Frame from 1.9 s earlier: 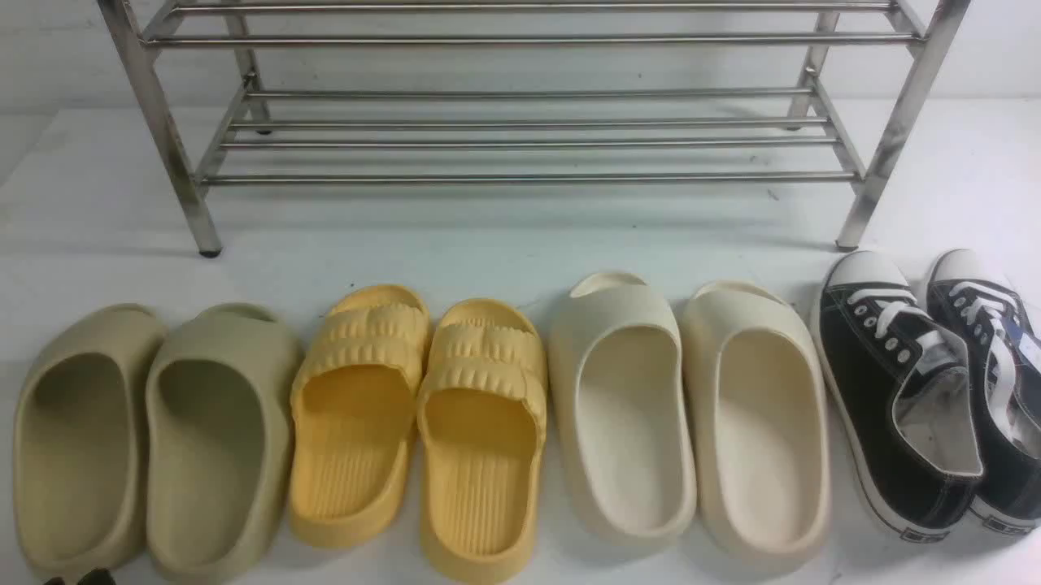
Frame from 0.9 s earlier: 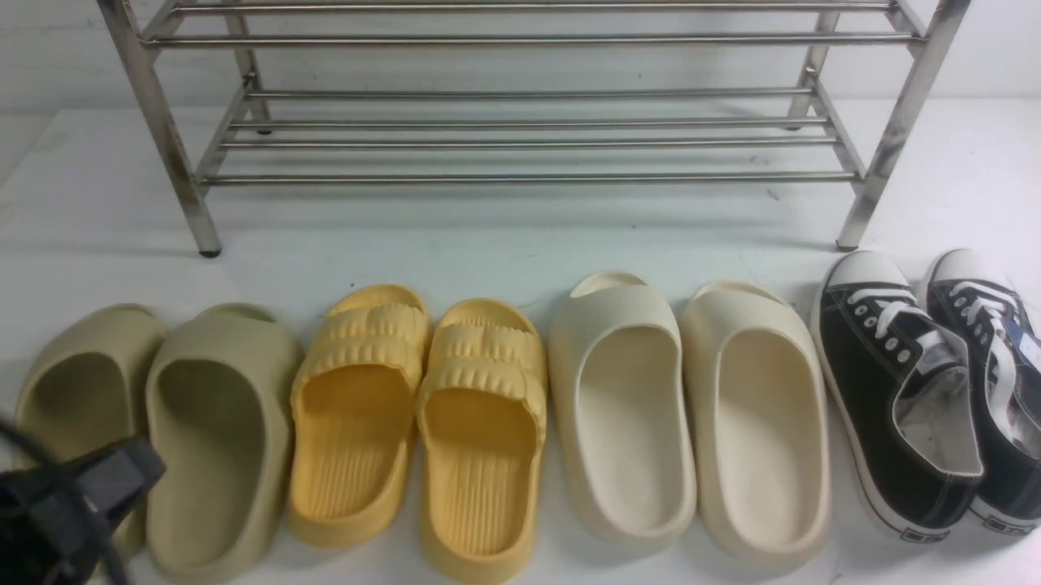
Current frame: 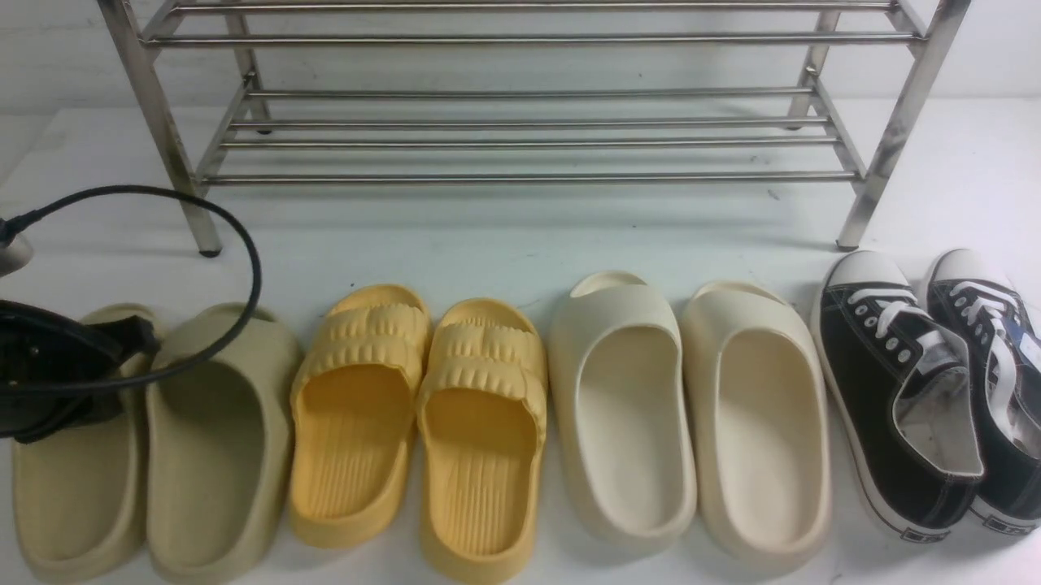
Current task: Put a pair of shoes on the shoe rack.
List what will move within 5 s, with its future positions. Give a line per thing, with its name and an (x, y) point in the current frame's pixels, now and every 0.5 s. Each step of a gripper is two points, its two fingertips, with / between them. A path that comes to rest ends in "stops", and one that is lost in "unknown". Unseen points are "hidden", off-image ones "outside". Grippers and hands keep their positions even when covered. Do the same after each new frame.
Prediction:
olive green slipper: (85, 439) (85, 439) (79, 435) (73, 435) (129, 346) (232, 232) (269, 182) (282, 144) (281, 135) (287, 142) (297, 155)
robot's left gripper: (120, 385)/(120, 385) (106, 369)/(146, 355) (115, 352)/(142, 343) (134, 369)/(142, 366) (214, 273)/(222, 272) (308, 179)/(314, 180) (317, 126)/(323, 126) (333, 90)/(338, 90) (340, 94)/(345, 94) (321, 79)/(338, 79) (309, 69)/(343, 70)

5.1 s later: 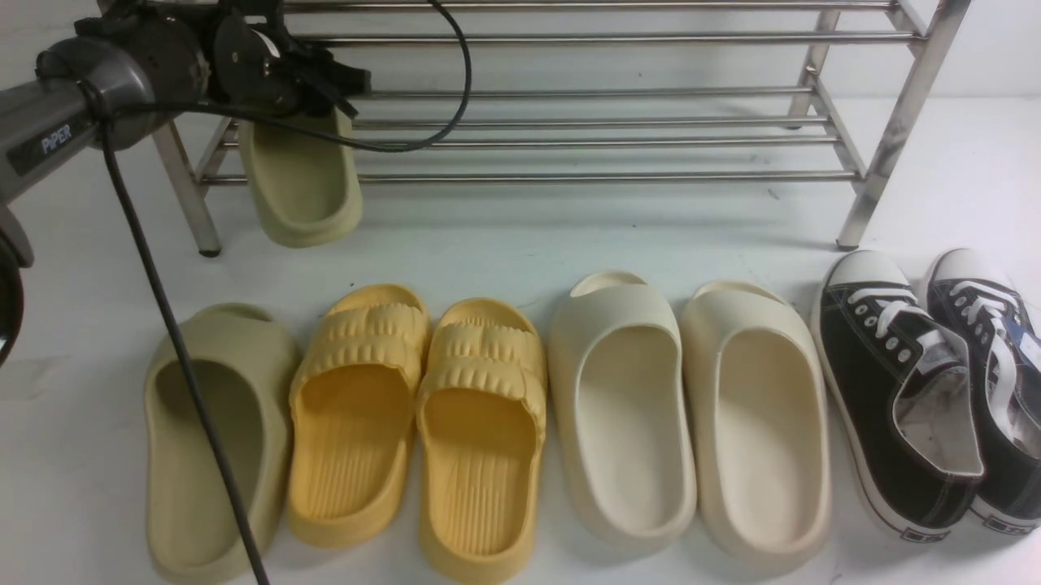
olive green slipper: (299, 158) (299, 158) (299, 158) (301, 153) (303, 147) (304, 143) (304, 141) (301, 131) stops
robot's left gripper: (309, 75)/(343, 76) (306, 89)/(313, 89) (415, 251)/(415, 251) (358, 233)/(358, 233) (318, 201)/(318, 201) (297, 153)/(297, 153) (329, 204)/(329, 204) (322, 185)/(322, 185) (203, 363)/(203, 362) (146, 442)/(157, 439) (143, 420)/(188, 406)

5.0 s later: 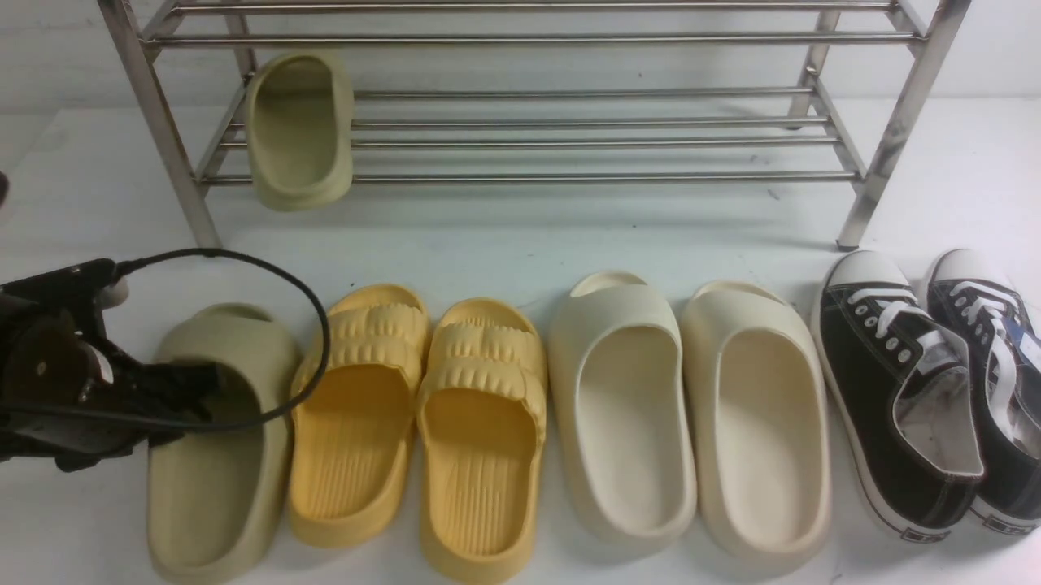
olive green slipper: (218, 442) (221, 432) (321, 332) (415, 205) (421, 143) (421, 120) (428, 122) (428, 123) (429, 154) stops
robot's left gripper: (143, 420)/(188, 406) (174, 414)/(192, 409) (135, 312)/(152, 307) (378, 170)/(391, 166) (373, 118)/(385, 114) (380, 95)/(391, 92) (389, 98)/(400, 96) (384, 95)/(404, 92) (373, 92)/(403, 86) (355, 103)/(370, 102) (445, 270)/(445, 270)

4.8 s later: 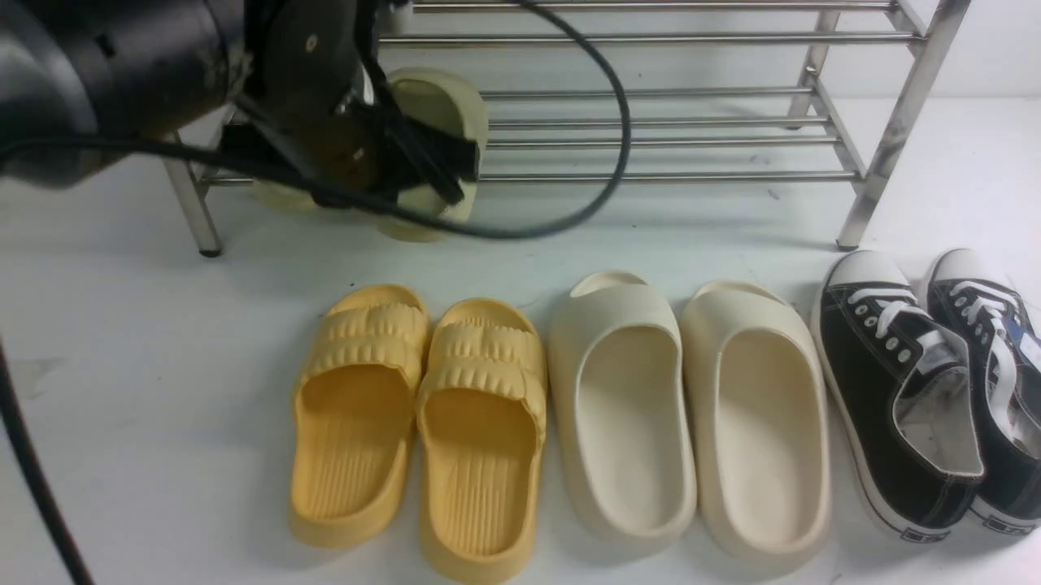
olive green slipper: (429, 154) (429, 154) (428, 152) (427, 149) (422, 144) stops
robot's left gripper: (398, 185)/(398, 185) (472, 269)/(472, 269) (447, 260)/(447, 260) (450, 226)/(450, 226) (469, 188)/(469, 188) (460, 180)/(460, 180) (461, 217)/(461, 217) (455, 174)/(455, 174) (394, 175)/(394, 175) (232, 342)/(232, 342) (190, 418)/(190, 418)

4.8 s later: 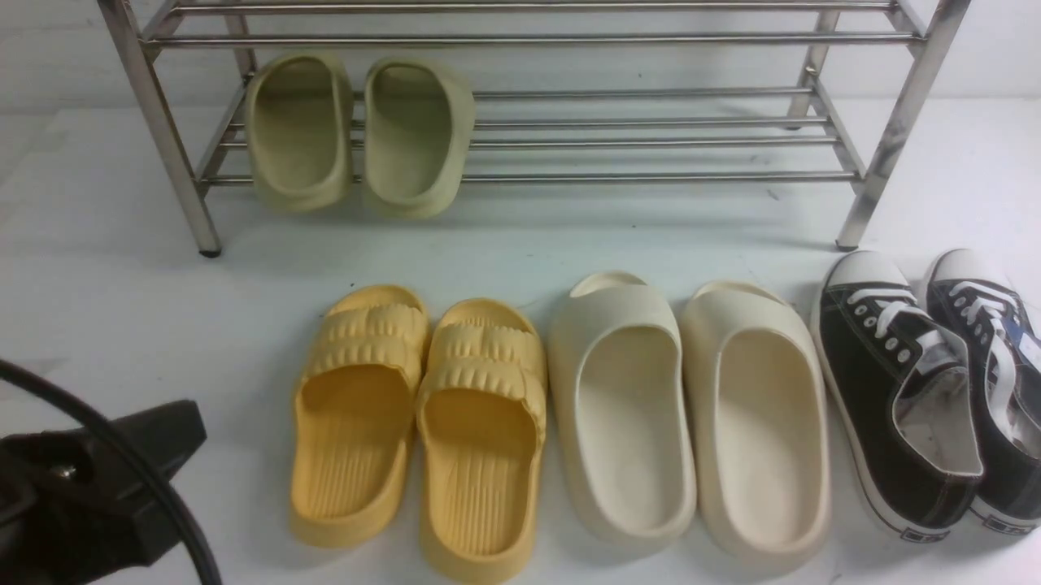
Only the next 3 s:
robot's left gripper: (200, 405)/(200, 405) (174, 450)/(175, 450) (36, 528)/(36, 528) outside stops

